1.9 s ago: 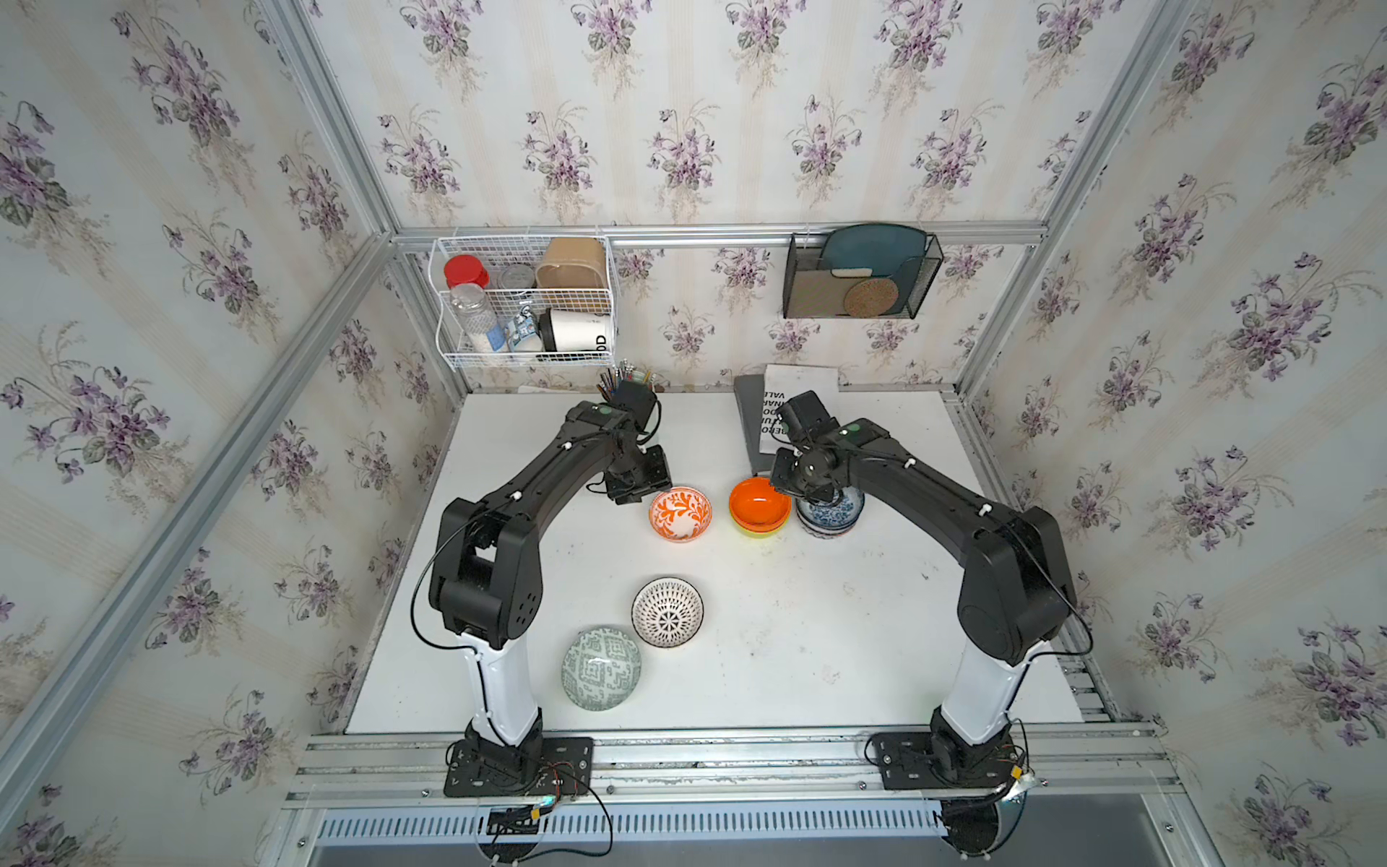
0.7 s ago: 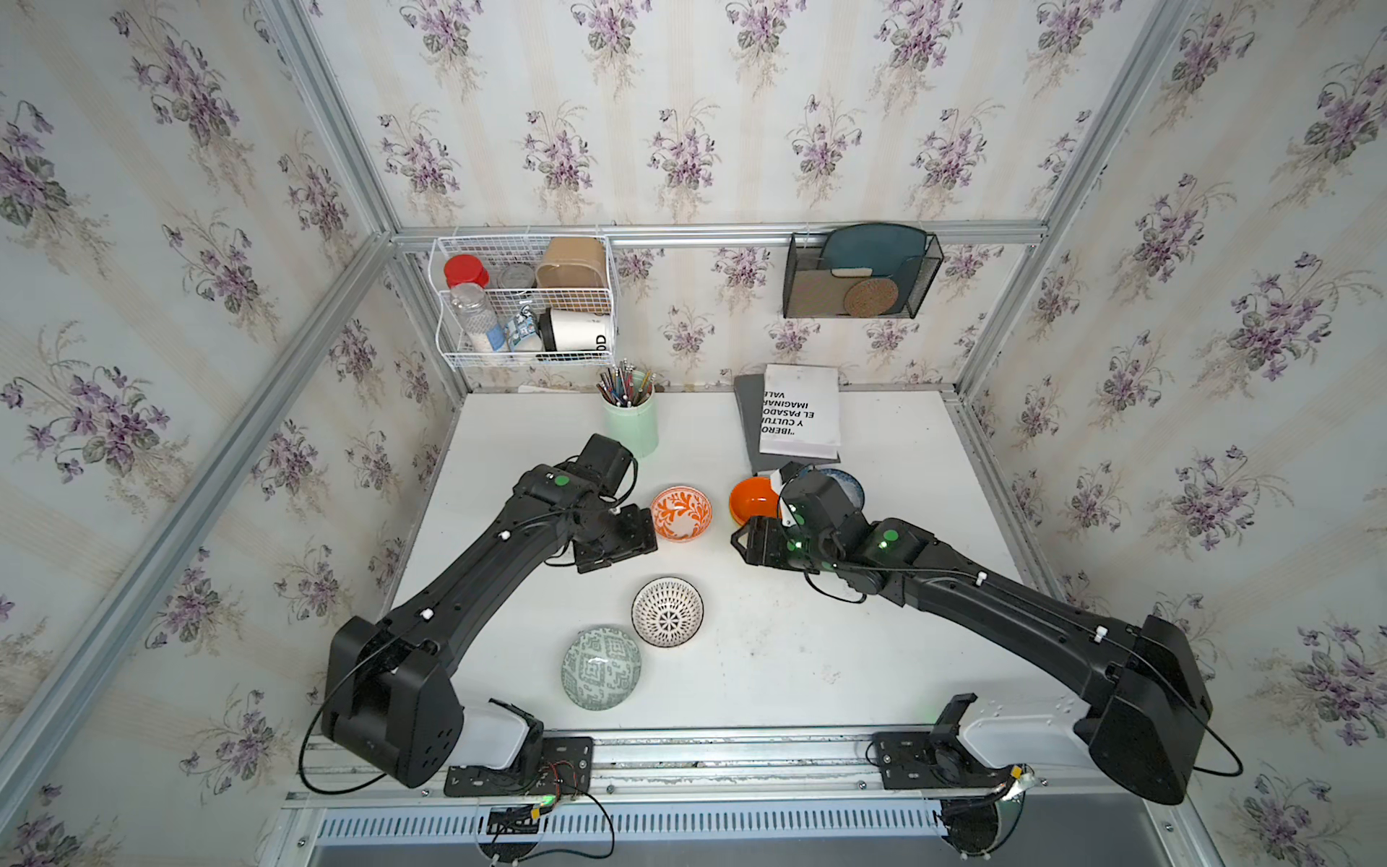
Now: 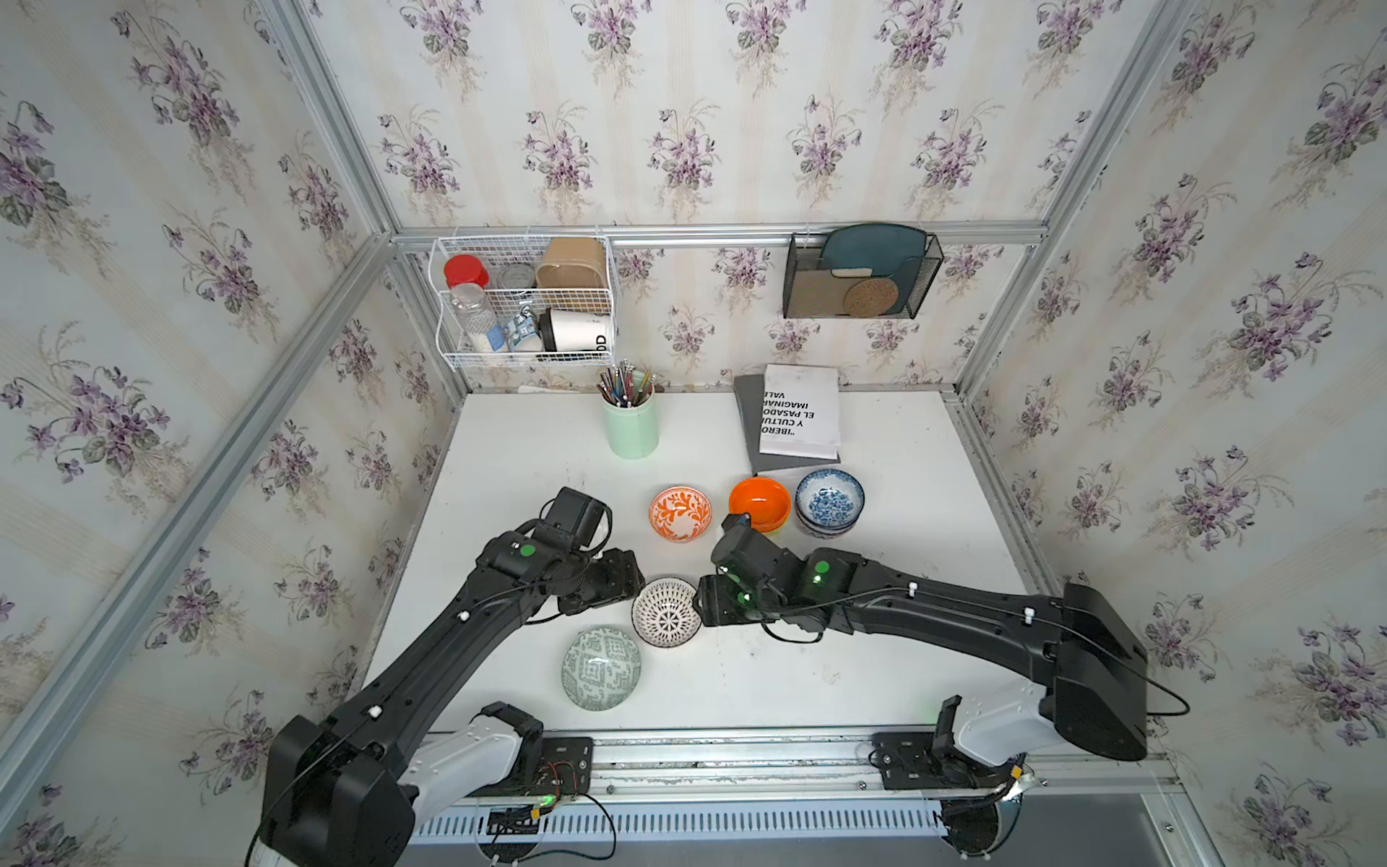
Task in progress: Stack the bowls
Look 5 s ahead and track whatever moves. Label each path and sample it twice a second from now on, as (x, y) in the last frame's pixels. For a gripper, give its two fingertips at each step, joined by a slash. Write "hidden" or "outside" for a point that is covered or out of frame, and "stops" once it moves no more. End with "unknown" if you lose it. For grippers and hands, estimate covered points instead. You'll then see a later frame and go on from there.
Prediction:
white bowl with dark lattice pattern: (668, 611) (668, 611) (668, 611) (672, 600) (691, 540) (686, 499) (678, 501) stops
robot's left gripper: (605, 595)/(644, 584) (605, 603)/(640, 587) (603, 602)/(639, 585) (602, 583)/(640, 563) (599, 583)/(636, 563) (594, 580)/(630, 559) (593, 580)/(628, 559) (592, 581)/(627, 559) (592, 580)/(627, 559) (589, 582)/(623, 560) (572, 589)/(605, 562)
robot's right gripper: (694, 604)/(731, 600) (681, 613)/(714, 608) (693, 604)/(709, 603) (700, 605)/(704, 605) (724, 531)/(728, 531) (707, 494)/(711, 494) (704, 500)/(709, 500) (705, 504)/(709, 504) (697, 506)/(716, 506) (696, 519)/(721, 518) (637, 624)/(668, 615)

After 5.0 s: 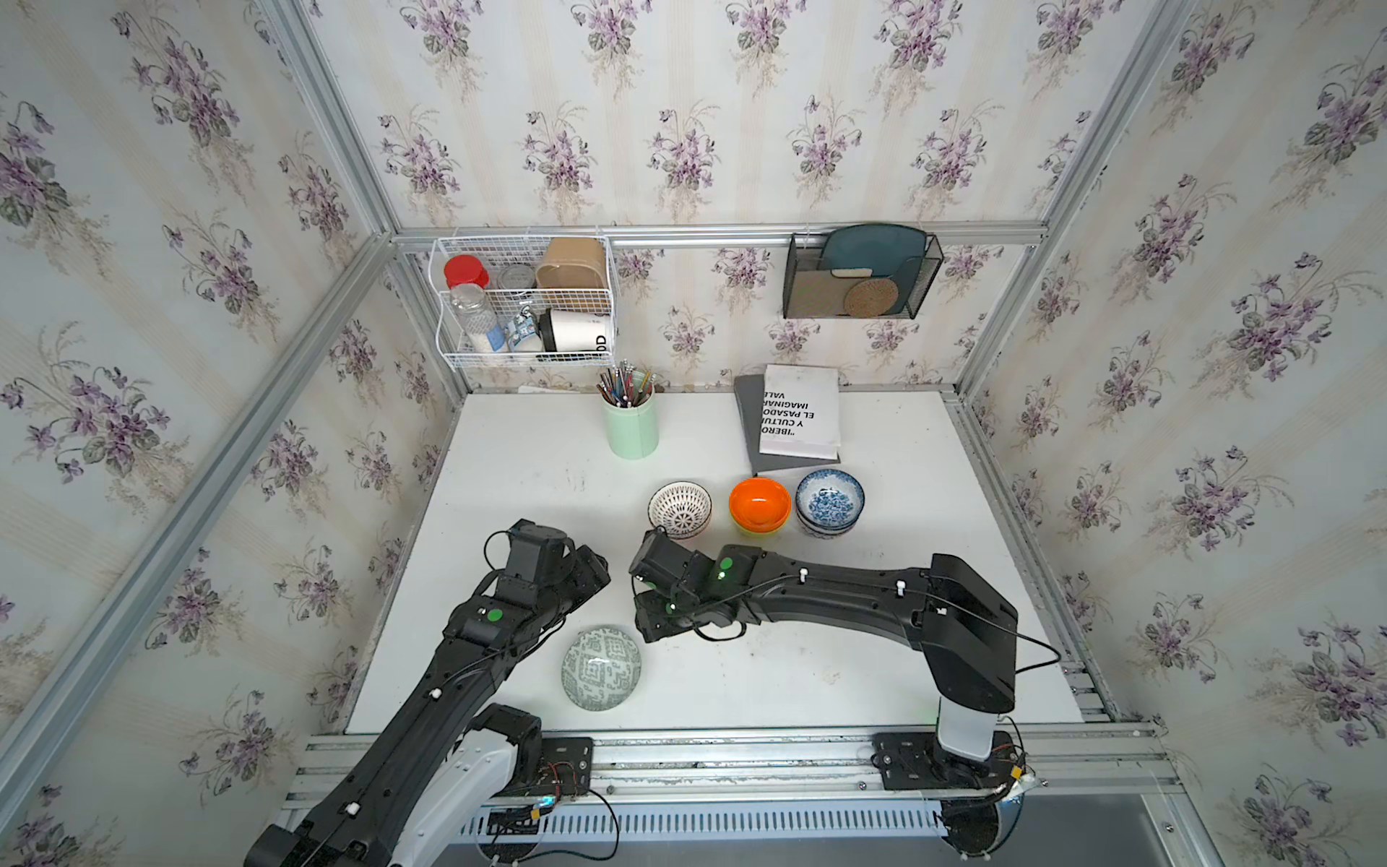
grey-green patterned bowl: (600, 665) (600, 665) (600, 662) (625, 618) (664, 547) (679, 497) stops
robot's left gripper: (572, 589)/(605, 562) (571, 590)/(604, 563) (570, 592)/(604, 564) (570, 592)/(604, 564) (568, 593)/(607, 561) (570, 593)/(609, 561) (571, 591)/(611, 560) (571, 591)/(611, 559) (571, 589)/(611, 558) (559, 539)/(609, 515) (496, 513)/(554, 499)
robot's right gripper: (637, 624)/(668, 615) (623, 645)/(648, 637) (628, 651)/(635, 649) (653, 639)/(657, 638) (695, 539)/(699, 539) (708, 494)/(712, 495) (709, 500)/(713, 500) (709, 501)/(712, 501) (700, 493)/(720, 495) (776, 488)/(830, 497) (894, 522)/(956, 539)

